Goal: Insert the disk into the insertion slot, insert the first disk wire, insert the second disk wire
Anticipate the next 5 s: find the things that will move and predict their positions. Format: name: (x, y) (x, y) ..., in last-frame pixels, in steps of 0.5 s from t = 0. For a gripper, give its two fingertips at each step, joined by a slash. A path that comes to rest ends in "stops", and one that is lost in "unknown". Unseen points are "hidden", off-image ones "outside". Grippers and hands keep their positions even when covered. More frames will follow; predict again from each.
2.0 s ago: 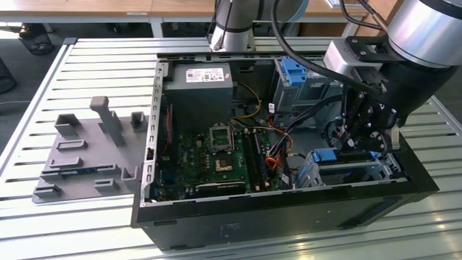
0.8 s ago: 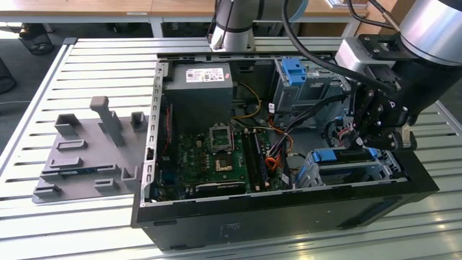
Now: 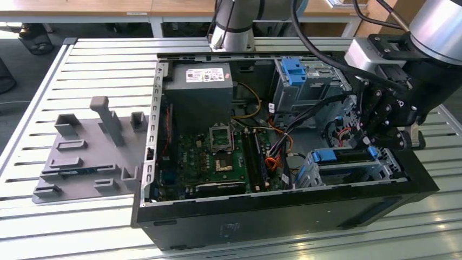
gripper: (358, 145)/(358, 146) (359, 144)/(360, 145) (360, 142)/(361, 143) (363, 141)/(363, 142) (366, 141)/(367, 142) (367, 141)/(367, 142) (364, 136)/(365, 137) (364, 134)/(364, 135) (362, 132)/(363, 133) (359, 126)/(363, 136) (358, 123)/(363, 137)

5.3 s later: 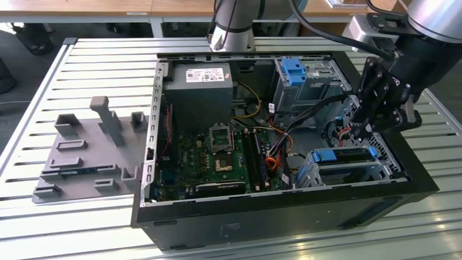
gripper: (357, 122)/(362, 135) (354, 120)/(359, 132) (353, 120)/(357, 133) (354, 126)/(356, 132) (354, 129)/(355, 132) (355, 129)/(356, 132) (355, 130)/(356, 133) (356, 131)/(358, 134) (357, 131)/(358, 134) (358, 133)/(360, 136) (359, 136)/(361, 139)

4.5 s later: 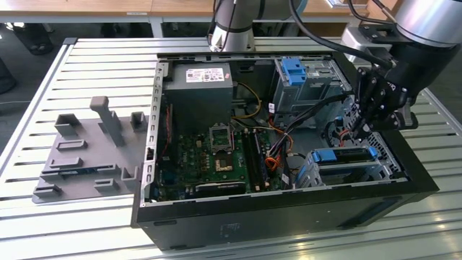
gripper: (358, 133)/(360, 136) (359, 136)/(361, 139) (358, 137)/(360, 140) (358, 138)/(360, 141) (357, 139)/(359, 142) (357, 141)/(359, 144) (357, 142)/(359, 146) stops

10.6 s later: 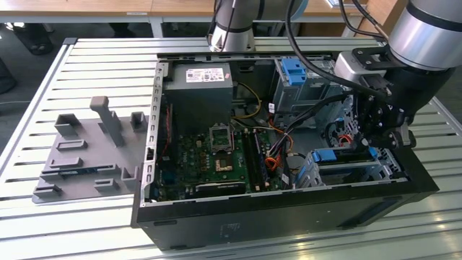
gripper: (359, 148)/(359, 148) (359, 148)/(359, 148) (361, 146)/(361, 146) (362, 144)/(362, 145) (362, 144)/(362, 144) (362, 143)/(363, 144) (363, 143)/(363, 143) (365, 140)/(366, 140) (368, 137)/(368, 137) (362, 137)/(362, 137) (358, 137)/(358, 137)

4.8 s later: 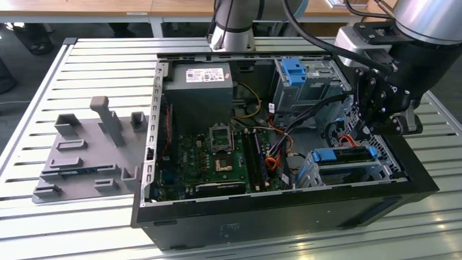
gripper: (359, 137)/(359, 137) (356, 137)/(356, 137) (351, 136)/(351, 136) (346, 131)/(346, 131) (343, 126)/(343, 126) (340, 123)/(341, 123) (338, 120)/(339, 123) (336, 117)/(339, 123) (334, 117)/(339, 126) (335, 119)/(340, 128) (336, 121)/(341, 130)

